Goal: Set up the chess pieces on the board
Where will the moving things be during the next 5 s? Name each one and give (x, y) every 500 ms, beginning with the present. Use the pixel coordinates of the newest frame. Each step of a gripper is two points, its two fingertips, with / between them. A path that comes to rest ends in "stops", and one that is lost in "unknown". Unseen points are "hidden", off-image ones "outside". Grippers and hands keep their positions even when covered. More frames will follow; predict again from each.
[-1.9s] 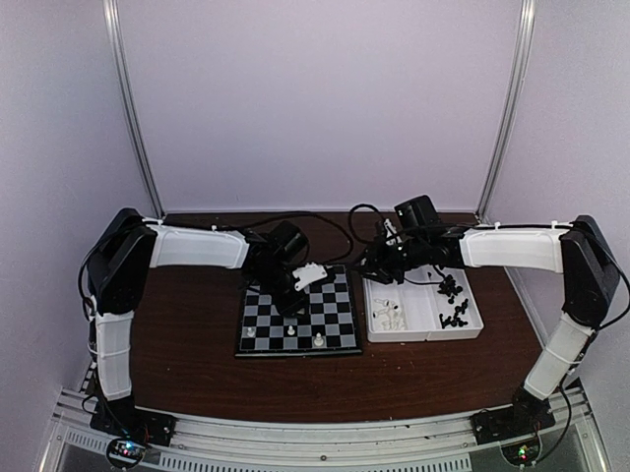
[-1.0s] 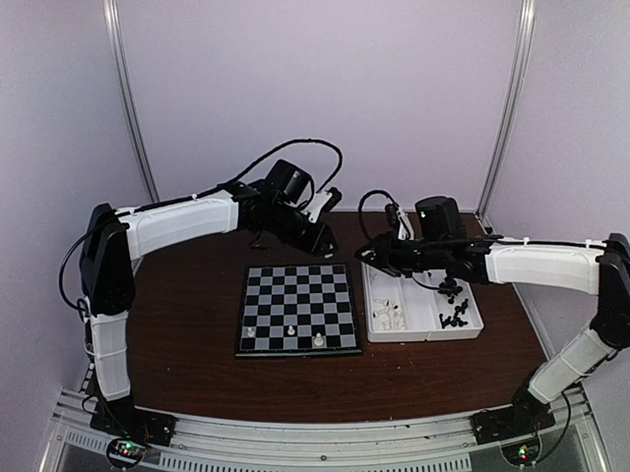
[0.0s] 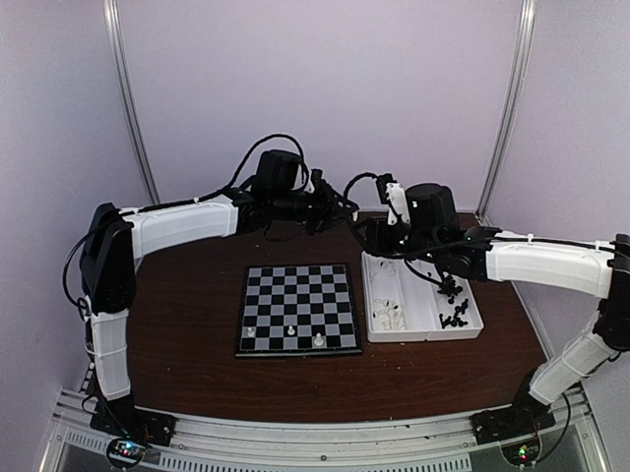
white chess bishop: (354, 215) hidden hidden hidden (374, 243) (357, 282) (341, 322) (336, 338) (333, 339) (336, 342) (337, 344)
left gripper: (354, 211)/(357, 206) (355, 213)/(359, 208) (336, 216)/(345, 209) (317, 218)/(331, 209) (298, 222)/(315, 211) (282, 229)/(293, 220) (266, 236)/(270, 229) (262, 238)/(265, 231) stops
right gripper: (353, 231)/(353, 223) (351, 222)/(352, 214) (361, 229)/(362, 221) (372, 235)/(372, 228) (377, 247)/(377, 241) (361, 285)/(358, 279) (345, 322)/(339, 318) (340, 338)/(334, 334) stops

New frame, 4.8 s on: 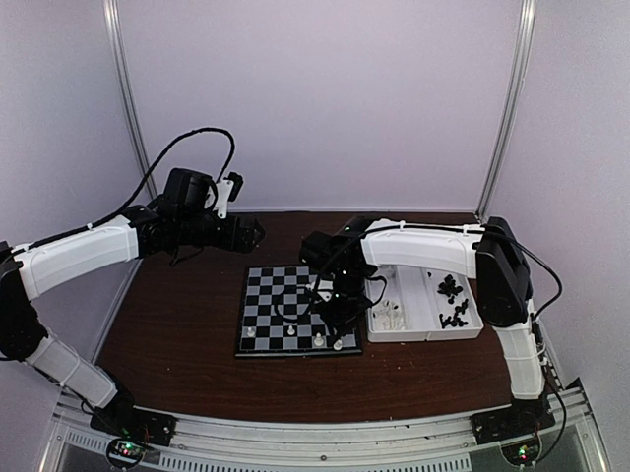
right gripper: (340, 337)/(332, 337) (341, 343)/(334, 341) (339, 342)/(332, 337) (337, 338)/(330, 334) (337, 340)/(330, 335) (338, 333)/(329, 329) (339, 314)/(329, 310) (385, 295)/(378, 293) (390, 296)/(383, 296) (386, 300)/(380, 300) (384, 303)/(377, 303)

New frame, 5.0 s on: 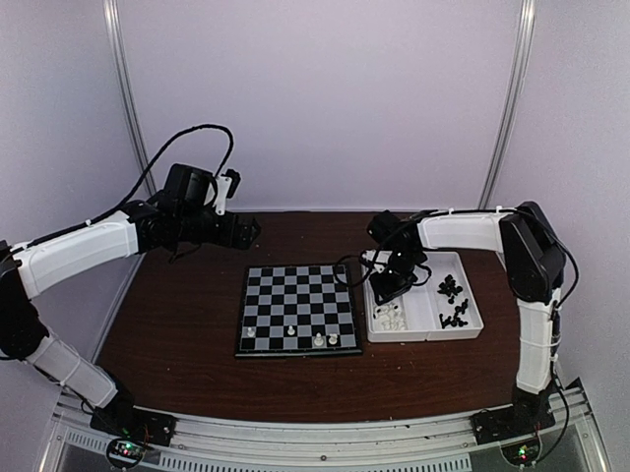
tall white chess piece: (391, 316) (391, 316) (391, 316) (390, 310) (385, 290) (344, 254) (309, 247) (305, 249) (308, 250) stops
white chess pawn: (388, 311) (388, 311) hidden hidden hidden (336, 234) (315, 232) (312, 236) (315, 237) stops
left gripper: (258, 234)/(261, 227) (259, 235)/(262, 228) (260, 235)/(263, 228) (264, 235)/(267, 228) (276, 233)/(278, 227) (309, 251)/(311, 245) (320, 253)/(322, 246) (317, 255)/(318, 249) (315, 256)/(316, 251) (314, 256)/(312, 250) (310, 255)/(309, 249)
right gripper: (384, 303)/(377, 303) (387, 308)/(380, 309) (389, 313)/(381, 312) (389, 308)/(382, 305) (388, 284)/(381, 281) (347, 247)/(343, 242) (313, 235)/(311, 227) (309, 239)/(306, 232) (312, 241)/(309, 234) (314, 239)/(310, 233) (316, 236)/(312, 230)

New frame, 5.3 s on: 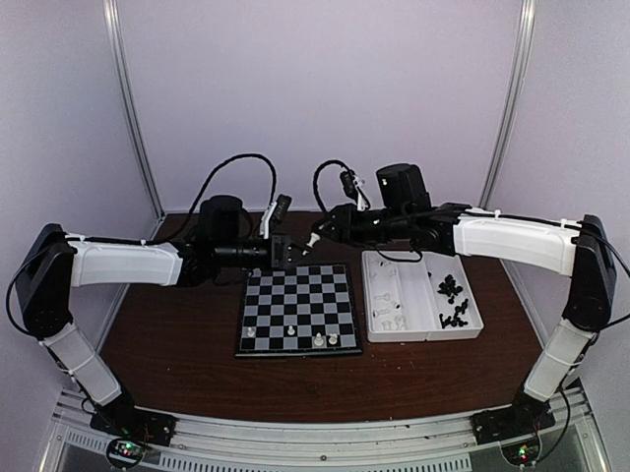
tall white chess piece: (311, 243) (312, 243) (313, 243) (314, 243) (314, 243) (314, 243) (312, 247) (291, 247) (272, 246) (255, 244) (246, 244)
white chess pawn: (319, 231) (321, 231) (321, 232) (321, 233) (321, 233) (320, 234) (323, 233) (336, 252) (323, 281) (297, 310) (287, 321)
left gripper: (308, 254)/(307, 248) (309, 254)/(308, 248) (310, 254)/(309, 248) (311, 254)/(309, 249) (311, 254)/(309, 249) (311, 254)/(309, 249) (310, 257)/(307, 252) (291, 258)/(286, 252) (273, 257)/(267, 251) (256, 256)/(251, 249) (247, 256)/(242, 249)
right gripper: (318, 233)/(314, 227) (319, 233)/(315, 227) (321, 231)/(317, 225) (323, 229)/(319, 223) (323, 229)/(319, 224) (323, 231)/(319, 225) (326, 231)/(323, 225) (338, 251)/(334, 245) (324, 280)/(320, 274) (296, 308)/(292, 302) (286, 318)/(282, 313)

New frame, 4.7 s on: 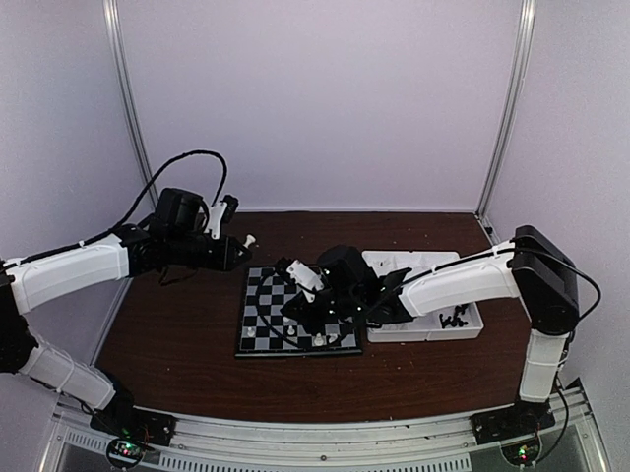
tall white chess piece: (248, 242) (245, 245) (245, 245) (245, 245) (245, 245) (245, 245) (246, 245) (249, 251) (257, 267) (266, 284) (290, 280)
white chess pawn: (287, 318) (287, 322) (302, 321) (302, 323) (303, 327) stops
left gripper: (249, 254)/(244, 247) (246, 257)/(241, 250) (246, 257)/(241, 250) (246, 257)/(241, 250) (246, 257)/(241, 250) (246, 257)/(241, 250) (247, 257)/(242, 250) (249, 262)/(245, 255) (254, 277)/(254, 271) (259, 292)/(262, 287) (283, 291)/(287, 285)
right gripper: (286, 316)/(282, 311) (286, 320)/(282, 315) (302, 318)/(298, 313) (302, 320)/(298, 315) (303, 325)/(299, 319) (305, 327)/(299, 322) (305, 325)/(298, 319) (308, 314)/(301, 308) (317, 300)/(311, 294) (326, 287)/(321, 280) (326, 295)/(320, 280)

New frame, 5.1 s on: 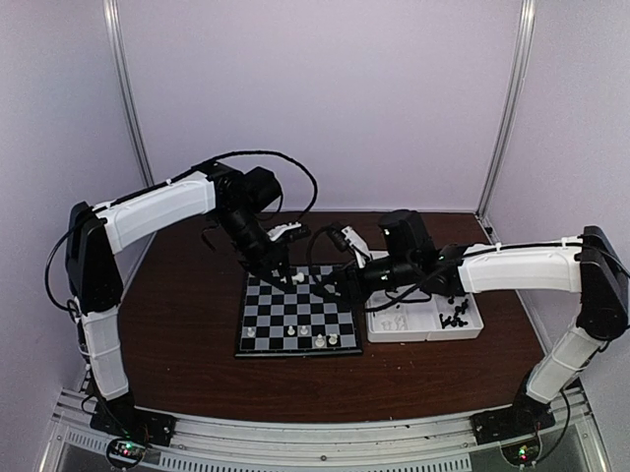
tall white chess piece: (296, 278) (313, 279) (314, 280) (313, 282) hidden hidden hidden hidden (302, 259) (300, 239) (298, 243)
left gripper: (289, 290)/(293, 283) (303, 290)/(308, 283) (304, 293)/(309, 286) (303, 297)/(308, 290) (302, 297)/(307, 290) (302, 298)/(307, 291) (301, 296)/(306, 290) (300, 280)/(303, 274) (298, 264)/(300, 258) (282, 244)/(283, 238) (283, 239)/(283, 232)
right gripper: (326, 299)/(319, 281) (324, 296)/(317, 282) (320, 300)/(315, 285) (316, 305)/(311, 288) (312, 302)/(307, 287) (308, 300)/(303, 285) (304, 297)/(299, 283) (306, 284)/(302, 273) (308, 271)/(304, 263) (305, 252)/(302, 246) (302, 253)/(299, 247)

